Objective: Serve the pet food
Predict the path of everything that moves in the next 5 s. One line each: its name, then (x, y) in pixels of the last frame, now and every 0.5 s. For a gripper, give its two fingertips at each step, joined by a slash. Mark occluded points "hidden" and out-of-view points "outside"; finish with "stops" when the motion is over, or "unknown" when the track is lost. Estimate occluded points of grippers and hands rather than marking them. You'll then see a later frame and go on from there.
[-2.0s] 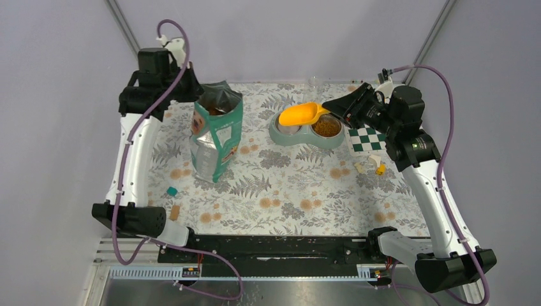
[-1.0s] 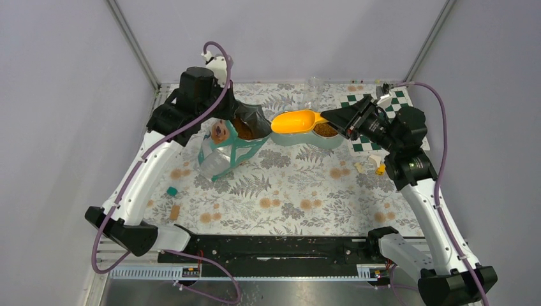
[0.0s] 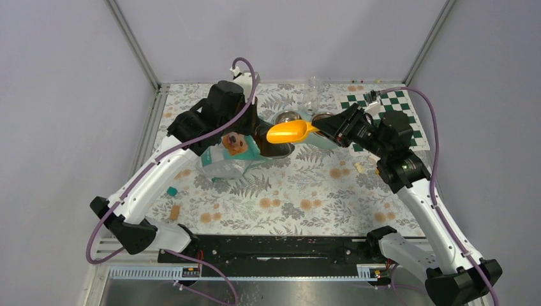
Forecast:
teal pet food bag: (245, 150) (247, 153) (249, 154) (246, 154) (243, 153) (241, 152) (238, 150) (235, 149) stops
orange plastic scoop: (292, 131) (292, 140) (291, 143) hidden hidden hidden (276, 134) (275, 133) (274, 132) stops
robot's left gripper: (260, 123)/(260, 123) (272, 124)/(272, 125) (279, 127)/(280, 127) (279, 129)/(280, 129) (272, 130)/(273, 130) (272, 130)/(273, 130) (260, 119)/(261, 119) (255, 116)/(256, 116) (255, 115)/(255, 116) stops
robot's right gripper: (313, 122)/(315, 125) (311, 130)/(315, 132) (288, 140)/(292, 142) (269, 144)/(273, 145) (254, 146)/(258, 147) (259, 143)/(262, 145) (285, 132)/(287, 136) (294, 129)/(296, 132) (288, 122)/(291, 124) stops

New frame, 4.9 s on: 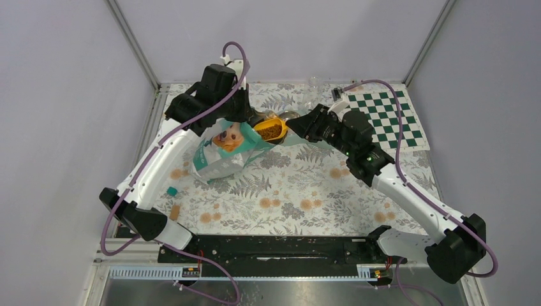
orange plastic scoop: (272, 129) (273, 128) (279, 118) (290, 109) (306, 111) (302, 123) (305, 123) (309, 117) (311, 121) (305, 100) (289, 99)
robot's left gripper: (252, 113)/(252, 113) (249, 112)/(249, 112) (244, 109)/(244, 109) (238, 106)/(238, 106) stops
robot's right gripper: (287, 122)/(291, 122) (291, 120)/(294, 122) (301, 114)/(302, 117) (315, 110)/(314, 113) (328, 113)/(327, 117) (318, 121)/(319, 125) (319, 118)/(321, 122) (320, 110)/(323, 114) (320, 112)/(324, 116) (317, 100)/(322, 103) (312, 85)/(316, 85)

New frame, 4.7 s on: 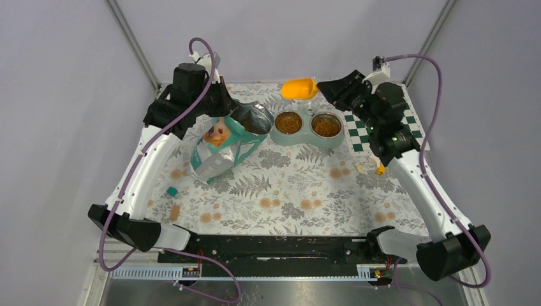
orange plastic scoop: (302, 89) (278, 109) hidden hidden hidden (254, 118) (258, 114) (264, 114) stops
robot's right gripper: (318, 84)/(322, 86) (293, 103)/(298, 103) (259, 118)/(264, 117) (239, 133)/(244, 132) (241, 125)/(243, 126) (259, 112)/(262, 115) (277, 107)/(279, 109) (283, 108)/(286, 109) stops

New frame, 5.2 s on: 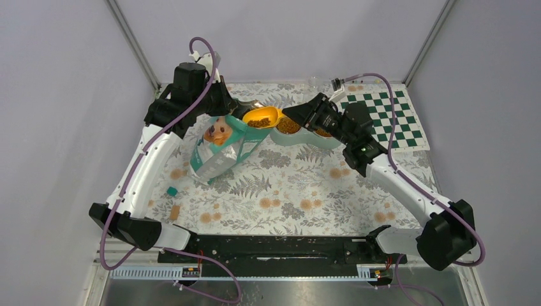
orange plastic scoop: (265, 118) (274, 103) (291, 97) (302, 107) (304, 115) (305, 118) (304, 117) (293, 105) (280, 113) (267, 120) (258, 124)
robot's right gripper: (284, 110)/(287, 111) (298, 100)/(298, 104) (314, 98)/(313, 101) (319, 111)/(320, 114) (316, 114)/(320, 116) (313, 113)/(318, 115) (311, 110)/(317, 111) (311, 98)/(315, 99) (292, 105)/(296, 106) (280, 110)/(285, 111) (250, 126)/(255, 126)

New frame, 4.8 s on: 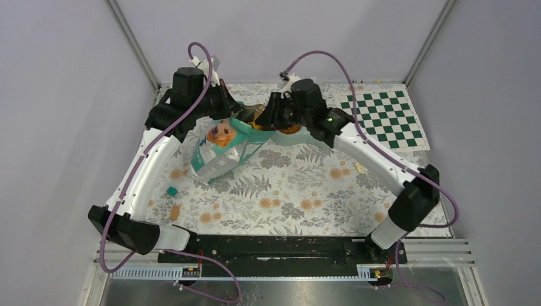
teal pet food bag: (229, 142) (227, 144) (225, 144) (225, 144) (225, 144) (225, 144) (224, 144) (221, 144) (218, 145) stops
orange plastic scoop: (258, 124) hidden (249, 132) (257, 128) (262, 122) (265, 124) (251, 131) hidden hidden (251, 126) (260, 123)
robot's right gripper: (257, 121)/(262, 121) (242, 132)/(247, 132) (245, 130)/(248, 131) (269, 121)/(271, 123) (285, 110)/(286, 113) (282, 115)/(285, 118) (254, 127)/(259, 128) (236, 135)/(240, 136) (241, 129)/(243, 132) (266, 117)/(267, 121) (279, 113)/(280, 116)

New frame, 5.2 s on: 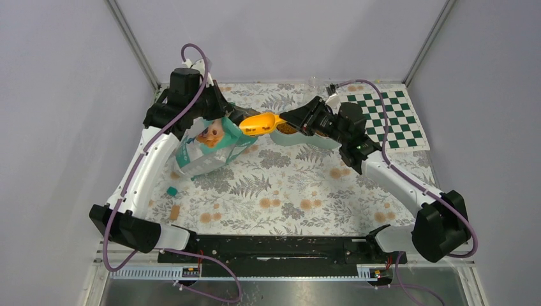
orange plastic scoop: (262, 123) (251, 127) hidden hidden hidden hidden (259, 126) (260, 122) (262, 119) (267, 117) (273, 115)
robot's left gripper: (232, 109)/(233, 108) (235, 111)/(236, 111) (237, 111)/(237, 111) (241, 112)/(241, 112) (242, 115)/(243, 115) (242, 115)/(242, 115) (236, 112)/(237, 112) (230, 109)/(231, 109) stops
robot's right gripper: (281, 115)/(283, 117) (252, 124)/(256, 125) (232, 132)/(236, 132) (227, 136)/(231, 136) (227, 136)/(230, 137) (251, 122)/(253, 124) (271, 118)/(273, 121) (281, 114)/(282, 117) (283, 112)/(284, 115) (287, 109)/(288, 112) (305, 108)/(305, 111)

